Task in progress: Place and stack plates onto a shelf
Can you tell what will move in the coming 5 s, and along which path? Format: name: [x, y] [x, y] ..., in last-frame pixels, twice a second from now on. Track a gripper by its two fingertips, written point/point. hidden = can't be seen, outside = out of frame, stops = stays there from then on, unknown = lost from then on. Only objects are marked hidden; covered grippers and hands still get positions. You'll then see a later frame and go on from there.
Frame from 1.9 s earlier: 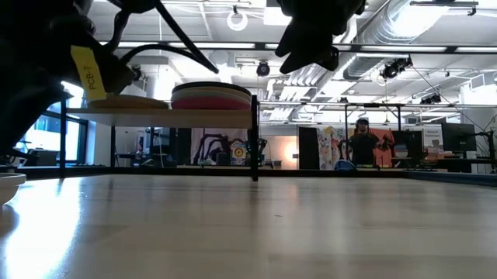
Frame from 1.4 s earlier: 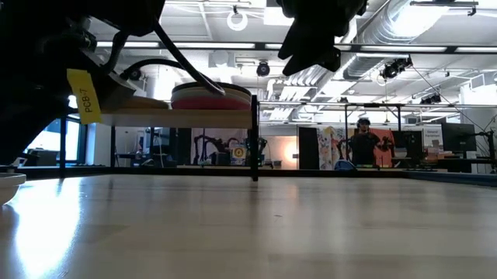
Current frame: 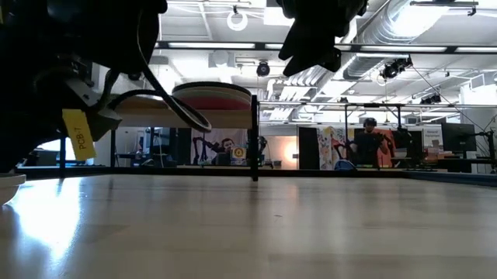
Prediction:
beige plate: [6, 188] [8, 184] [9, 180] [47, 99] [96, 50] [139, 56] [140, 72] [133, 82] [131, 89] [130, 92] [131, 95]
robot's left gripper: outside outside outside [30, 96]/[30, 96] [77, 58]/[77, 58] [98, 61]/[98, 61] [102, 72]/[102, 71] [91, 80]/[91, 80] [92, 82]/[96, 82] [97, 81]/[105, 80] [77, 80]/[86, 79]
robot's right gripper: [282, 60]/[286, 73] [282, 60]/[286, 73] [285, 54]/[290, 70] [289, 57]/[294, 73] [284, 58]/[289, 73] [285, 59]/[290, 74] [283, 61]/[289, 75] [285, 62]/[290, 76] [290, 67]/[296, 81] stops

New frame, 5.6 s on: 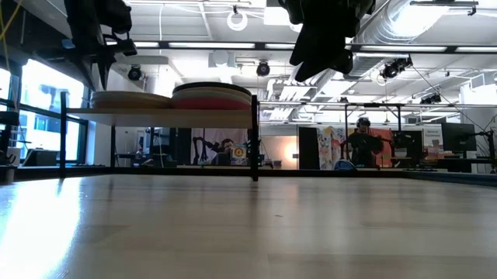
robot's left gripper: [95, 90]/[103, 89] [95, 79]/[103, 76] [95, 39]/[100, 34] [92, 4]/outside [115, 9]/[115, 2] [111, 26]/[110, 20] [124, 57]/[124, 53] [128, 73]/[129, 69] stops
robot's right gripper: [293, 66]/[298, 79] [294, 66]/[298, 79] [277, 58]/[281, 71] [256, 60]/[263, 69] [258, 70]/[266, 76] [259, 89]/[266, 96] [275, 106]/[284, 111] [285, 121]/[293, 123] [322, 140]/[328, 142] [360, 137]/[364, 141] [373, 155]/[375, 155]

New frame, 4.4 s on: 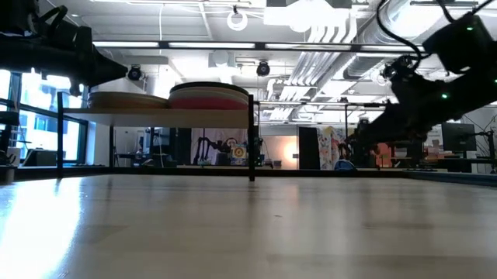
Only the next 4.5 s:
robot's left gripper: [126, 75]/[128, 71] [126, 75]/[128, 72] [128, 75]/[130, 71] [134, 60]/[133, 55] [116, 36]/[109, 28] [110, 46]/[102, 38] stops
robot's right gripper: [355, 134]/[360, 138] [369, 149]/[371, 149] [376, 160]/[378, 160] [372, 123]/[374, 127] [377, 72]/[377, 81] stops

